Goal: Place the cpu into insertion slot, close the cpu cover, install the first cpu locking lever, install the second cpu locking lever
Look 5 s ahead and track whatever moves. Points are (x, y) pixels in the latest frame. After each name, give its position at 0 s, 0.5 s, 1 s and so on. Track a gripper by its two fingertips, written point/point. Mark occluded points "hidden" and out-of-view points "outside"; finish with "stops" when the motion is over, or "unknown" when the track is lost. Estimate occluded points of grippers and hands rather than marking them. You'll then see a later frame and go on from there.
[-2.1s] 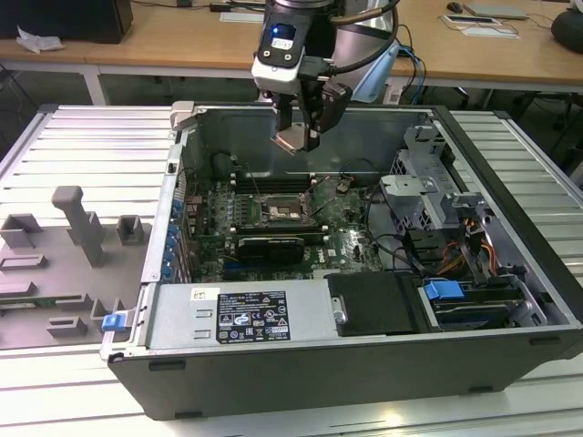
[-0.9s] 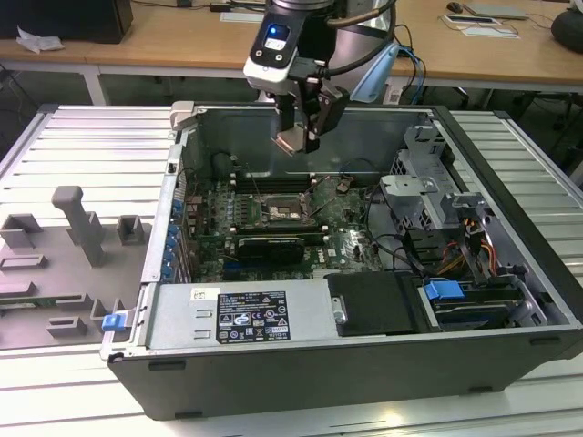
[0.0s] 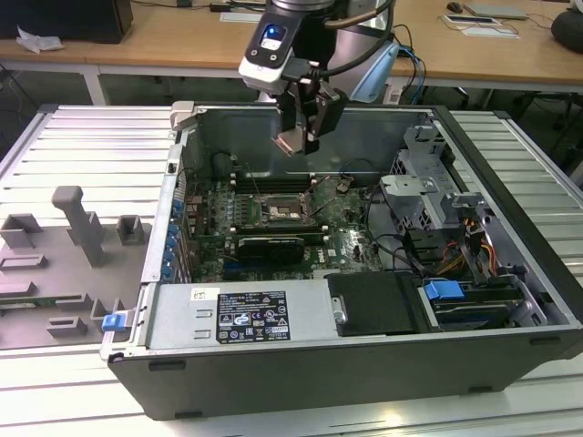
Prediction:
silver square CPU: (293, 140) (293, 140) (293, 141) (294, 142) (294, 142) (294, 144) (294, 147) (294, 150) (294, 154) (294, 159) (293, 163)
gripper: (308, 154)/(289, 137) (308, 155)/(290, 137) (308, 156)/(291, 138) (307, 157)/(292, 138) (307, 157)/(293, 139) (307, 158)/(293, 139) (306, 160)/(294, 140) (305, 166)/(296, 146) (304, 170)/(296, 150) (303, 176)/(296, 155) (303, 177)/(296, 157)

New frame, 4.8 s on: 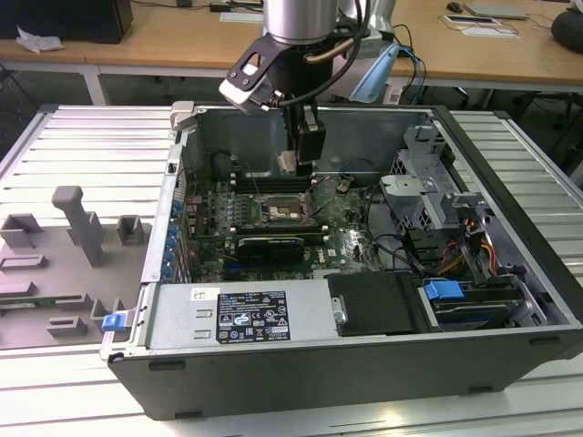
silver square CPU: (293, 161) (293, 165) (292, 170) (292, 177) (291, 182) (290, 186) (288, 190) (284, 195) (283, 197) stops
gripper: (303, 177)/(296, 157) (303, 178)/(296, 158) (302, 184)/(295, 164) (300, 192)/(295, 171) (298, 199)/(294, 179) (297, 202)/(294, 182) (295, 206)/(292, 185) (290, 211)/(288, 191) (289, 211)/(286, 192) (288, 213)/(285, 194) (287, 217)/(285, 198)

